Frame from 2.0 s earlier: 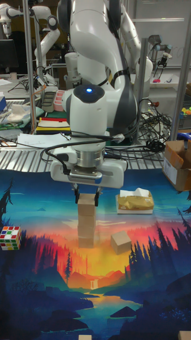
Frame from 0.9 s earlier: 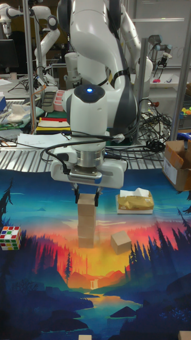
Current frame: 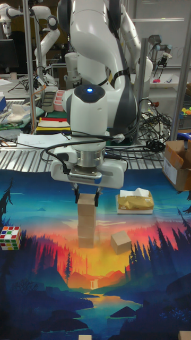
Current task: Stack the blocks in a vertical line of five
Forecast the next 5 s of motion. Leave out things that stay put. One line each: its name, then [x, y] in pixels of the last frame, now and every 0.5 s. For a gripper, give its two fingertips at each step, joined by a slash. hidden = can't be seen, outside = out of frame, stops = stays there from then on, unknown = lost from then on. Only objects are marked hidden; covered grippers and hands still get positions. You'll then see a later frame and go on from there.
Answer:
robot gripper: [76, 203]/[96, 206] [74, 203]/[98, 207] [72, 203]/[101, 207] [74, 204]/[104, 209] [78, 207]/[109, 214] [83, 210]/[114, 219] [87, 213]/[117, 224] [91, 216]/[120, 229] [95, 218]/[121, 234] [98, 220]/[122, 239] [100, 221]/[123, 243]

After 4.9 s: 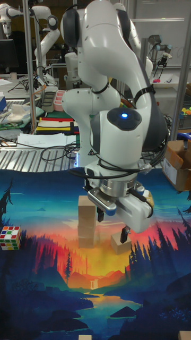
robot gripper: [101, 221]/[123, 243] [100, 222]/[123, 243] [100, 222]/[123, 243] [100, 222]/[124, 242] [105, 217]/[127, 237] [108, 213]/[130, 234] [111, 212]/[131, 232] [112, 212]/[132, 231] [113, 215]/[132, 234] [113, 217]/[131, 236] [113, 221]/[131, 240]

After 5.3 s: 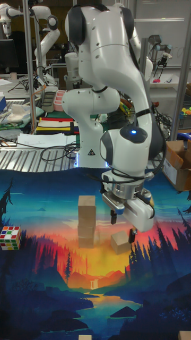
plain wooden cube: [121, 242] [121, 242] [121, 242] [121, 242] [121, 242] [121, 242] [121, 242] [121, 243] [122, 243] [122, 244] [122, 235]
robot gripper: [113, 224]/[131, 243] [113, 226]/[131, 246] [113, 229]/[130, 248] [113, 231]/[130, 250] [113, 233]/[129, 252] [113, 234]/[129, 253] [113, 235]/[129, 255] [114, 236]/[129, 255] [115, 237]/[127, 253] [116, 238]/[126, 252] [115, 230]/[127, 242]

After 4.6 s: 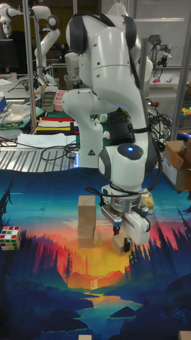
plain wooden cube: [122, 244] [121, 233] [121, 222] [120, 212] [119, 202] [117, 195] [113, 192] [110, 190] [107, 189] [104, 188] [101, 189]
robot gripper: [116, 238]/[126, 252] [115, 228]/[127, 240] [113, 218]/[127, 229] [111, 209]/[127, 218] [109, 201]/[127, 207] [107, 195]/[126, 201] [103, 192]/[122, 196] [100, 190]/[119, 194] [96, 190]/[117, 193] [93, 189]/[114, 192] [90, 191]/[111, 193]

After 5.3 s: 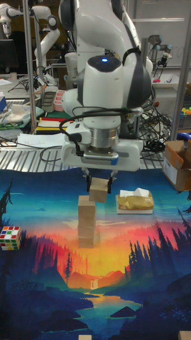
plain wooden cube: [99, 190] [96, 190] [92, 190] [89, 190] [86, 190] [86, 190] [86, 190] [87, 190] [87, 191] stops
robot gripper: [88, 192]/[109, 193] [85, 192]/[106, 193] [82, 192]/[103, 193] [79, 192]/[100, 193] [76, 192]/[97, 192] [76, 192]/[97, 192] [76, 192]/[97, 192] [77, 192]/[98, 192] [76, 192]/[98, 192] [74, 193]/[100, 193] [72, 193]/[102, 193]

